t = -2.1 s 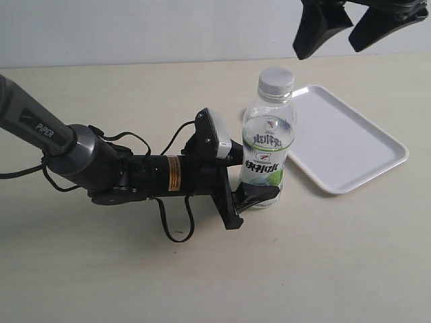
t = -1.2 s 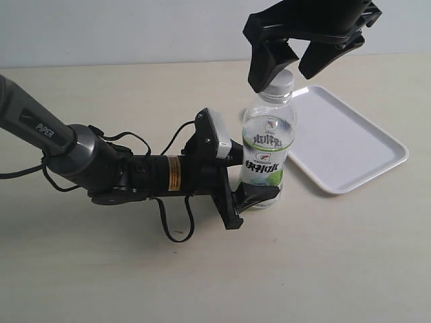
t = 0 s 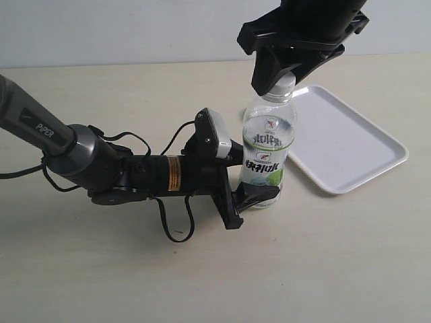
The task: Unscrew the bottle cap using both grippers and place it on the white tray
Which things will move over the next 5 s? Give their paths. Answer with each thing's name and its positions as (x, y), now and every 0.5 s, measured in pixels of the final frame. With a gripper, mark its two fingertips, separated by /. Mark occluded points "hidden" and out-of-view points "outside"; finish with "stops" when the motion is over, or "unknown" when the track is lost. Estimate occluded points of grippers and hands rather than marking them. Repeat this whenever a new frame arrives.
white bottle cap: (279, 81) (279, 45) (304, 88) (330, 131) (334, 142) (333, 145) stops
robot's left gripper: (265, 160)/(279, 193) (265, 160)/(279, 193) (265, 160)/(279, 193) (265, 160)/(279, 193) (265, 160)/(279, 193) (265, 160)/(279, 193) (258, 159)/(279, 208) (252, 142)/(274, 193) (215, 133)/(227, 183) (185, 92)/(195, 142) (184, 98)/(184, 99)
robot's right gripper: (255, 89)/(284, 81) (253, 51)/(280, 42) (343, 56)/(372, 47) (321, 132)/(345, 128) (318, 147)/(340, 143) (312, 145)/(347, 139) (317, 113)/(354, 107) (324, 100)/(363, 93) (338, 78)/(381, 69) (368, 79)/(417, 71) (410, 89)/(420, 88)

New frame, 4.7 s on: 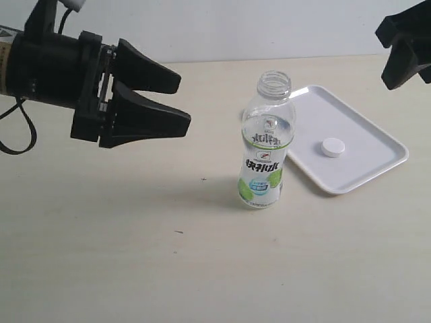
robot's left gripper: (184, 89)/(192, 131) (168, 86)/(168, 87) (35, 78)/(36, 78) outside outside stops
robot's right gripper: (382, 81)/(419, 76) (419, 69)/(419, 69) outside outside outside outside outside outside outside outside outside

